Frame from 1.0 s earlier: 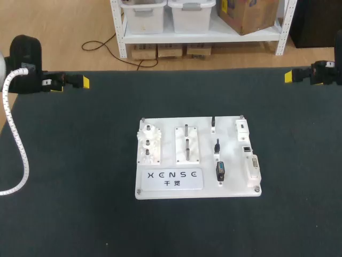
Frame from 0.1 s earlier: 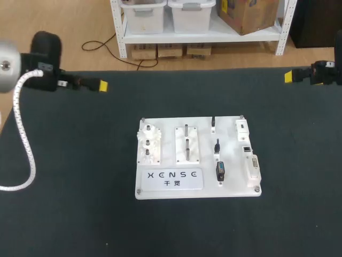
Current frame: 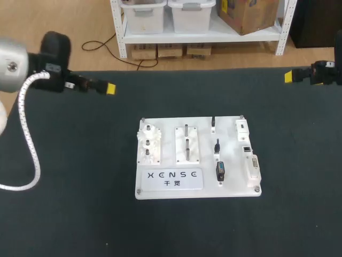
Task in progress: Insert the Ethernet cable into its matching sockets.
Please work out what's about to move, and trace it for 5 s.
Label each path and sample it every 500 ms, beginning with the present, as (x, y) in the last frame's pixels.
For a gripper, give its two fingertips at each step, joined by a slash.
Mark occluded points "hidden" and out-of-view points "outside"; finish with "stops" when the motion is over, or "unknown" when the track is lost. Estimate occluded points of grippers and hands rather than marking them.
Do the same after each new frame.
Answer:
robot's left gripper: (90, 84)/(112, 90) (126, 100)/(138, 118) (149, 112)/(148, 138) (160, 121)/(162, 148) (162, 123)/(165, 150) stops
robot's right gripper: (287, 79)/(311, 81) (287, 79)/(311, 81) (287, 79)/(311, 81) (287, 79)/(311, 81) (287, 79)/(311, 81) (266, 82)/(291, 83) (223, 94)/(252, 95) (208, 125)/(241, 122) (206, 139)/(239, 136) (209, 145)/(231, 143) (211, 148)/(224, 147)

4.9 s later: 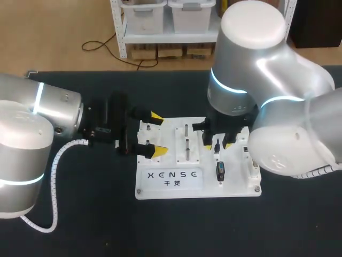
black Ethernet cable plug: (217, 147) (217, 147) (219, 144) (227, 137) (239, 139) (249, 141) (252, 140) (251, 141) stops
robot's right gripper: (211, 147)/(225, 146) (215, 147)/(220, 147) (215, 146)/(220, 145) (224, 135)/(229, 135) (237, 138)/(241, 137) (247, 141)/(252, 141) (250, 141)/(255, 140) (247, 142)/(252, 141) stops

